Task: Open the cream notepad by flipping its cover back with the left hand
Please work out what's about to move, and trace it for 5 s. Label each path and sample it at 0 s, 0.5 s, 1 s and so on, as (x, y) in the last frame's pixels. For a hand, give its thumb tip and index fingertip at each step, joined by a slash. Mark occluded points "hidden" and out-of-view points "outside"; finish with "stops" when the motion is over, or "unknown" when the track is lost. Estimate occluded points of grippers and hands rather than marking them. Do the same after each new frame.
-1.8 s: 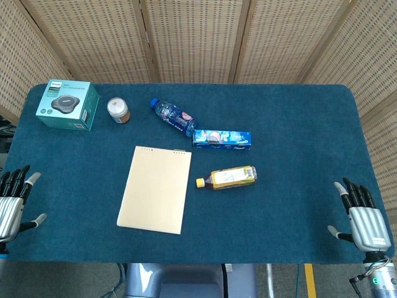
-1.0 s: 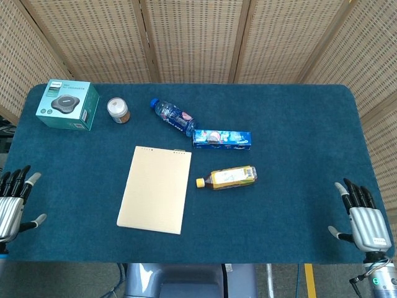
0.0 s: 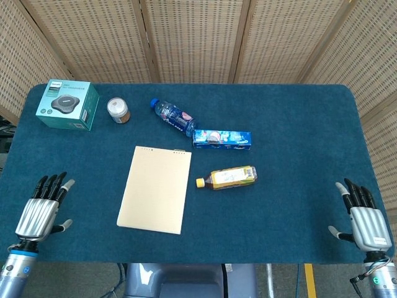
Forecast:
cream notepad: (155, 189) (155, 189) (155, 189) (155, 189) (155, 189) (155, 189) (155, 188) (156, 186) (157, 181) (158, 175) (158, 172)
left robot hand: (71, 220)/(74, 181) (103, 220)/(111, 187) (124, 223)/(136, 194) (133, 228)/(146, 200) (139, 229)/(151, 202) (144, 229)/(156, 203) (147, 227)/(158, 202) (149, 224)/(160, 201) (150, 218)/(161, 196) (151, 211)/(162, 190) (151, 202)/(161, 181)

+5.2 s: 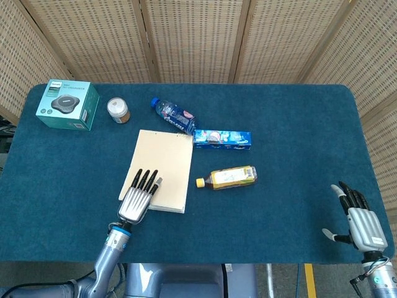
cream notepad: (158, 171) (157, 171) (156, 171) (154, 170) (148, 173) (141, 182) (135, 197) (126, 210) (115, 222) (117, 217) (123, 207)
left robot hand: (151, 199)/(161, 178) (152, 191)/(162, 170) (151, 182)/(162, 162) (145, 174)/(153, 161) (139, 173)/(146, 160) (130, 184)/(137, 172) (124, 203)/(131, 191) (115, 222)/(122, 209) (103, 234)/(110, 221) (106, 211)/(113, 199) (118, 178)/(124, 165)

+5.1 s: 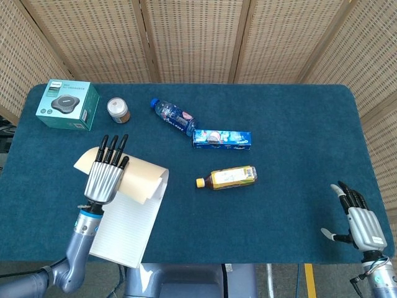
cream notepad: (124, 205) (129, 199) (131, 196) (133, 192) (133, 188) (134, 184) (135, 180) (136, 177) stops
left robot hand: (121, 169)/(127, 156) (135, 152)/(141, 140) (141, 142)/(146, 130) (143, 137)/(147, 125) (143, 130)/(146, 119) (140, 123)/(143, 112) (138, 124)/(140, 107) (140, 134)/(143, 105) (122, 175)/(125, 138) (99, 209)/(101, 173) (86, 215)/(84, 179)

